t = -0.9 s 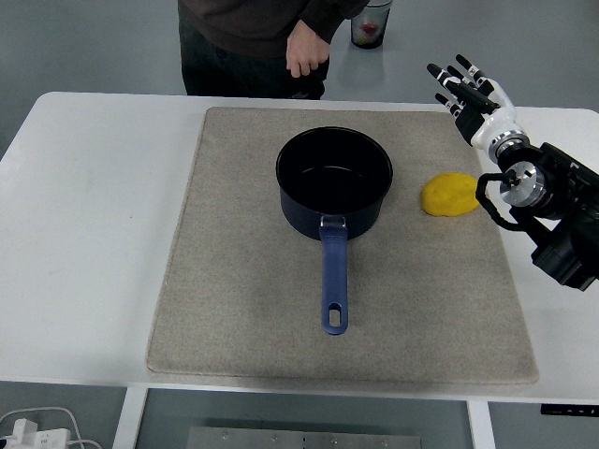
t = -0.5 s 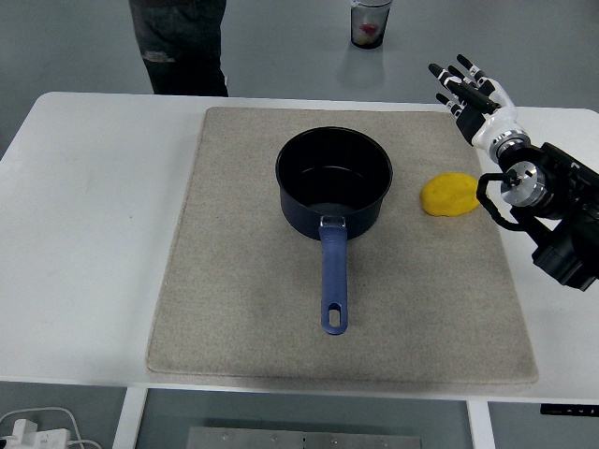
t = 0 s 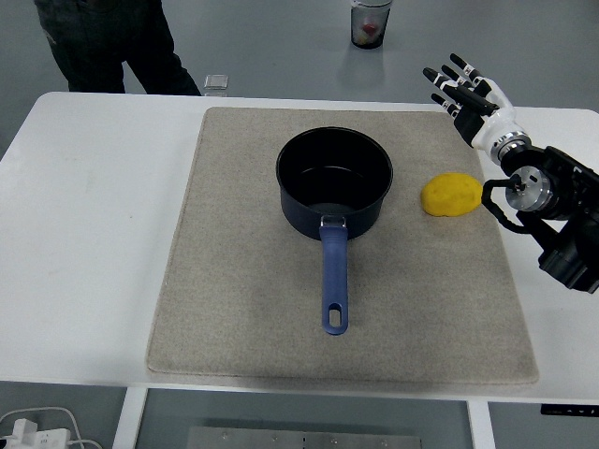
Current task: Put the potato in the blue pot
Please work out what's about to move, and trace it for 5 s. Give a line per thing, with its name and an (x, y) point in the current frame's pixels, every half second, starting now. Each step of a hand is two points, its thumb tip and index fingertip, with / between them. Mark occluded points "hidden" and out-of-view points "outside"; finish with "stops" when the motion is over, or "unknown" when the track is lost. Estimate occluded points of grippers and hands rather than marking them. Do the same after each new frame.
yellow potato: (452, 195) (452, 195) (452, 195) (451, 194) (451, 194) (447, 191) (447, 189) (452, 159) (448, 121) (408, 113) (344, 121)
black and white robot hand: (443, 86)/(425, 71) (430, 129)/(445, 83) (464, 197)/(460, 139) (468, 215)/(460, 155) (465, 210)/(459, 151) (455, 205)/(451, 153) (449, 202)/(444, 162) (453, 166)/(448, 135) (452, 124)/(445, 95) (413, 116)/(403, 85) (349, 124)/(337, 93)

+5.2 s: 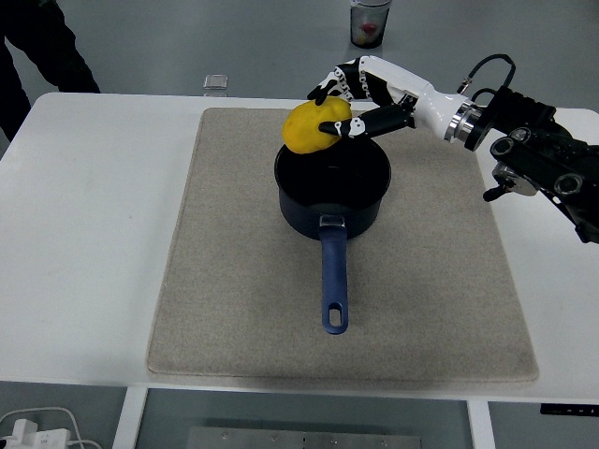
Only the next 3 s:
yellow potato: (316, 125) (317, 143) (326, 156) (335, 169) (348, 183) (358, 188) (358, 188)
black and white robot hand: (319, 127)/(308, 97) (320, 145)/(310, 117) (329, 158)/(323, 132) (332, 162)/(327, 120) (336, 160)/(328, 91) (369, 110)/(377, 47) (403, 84)/(424, 37)

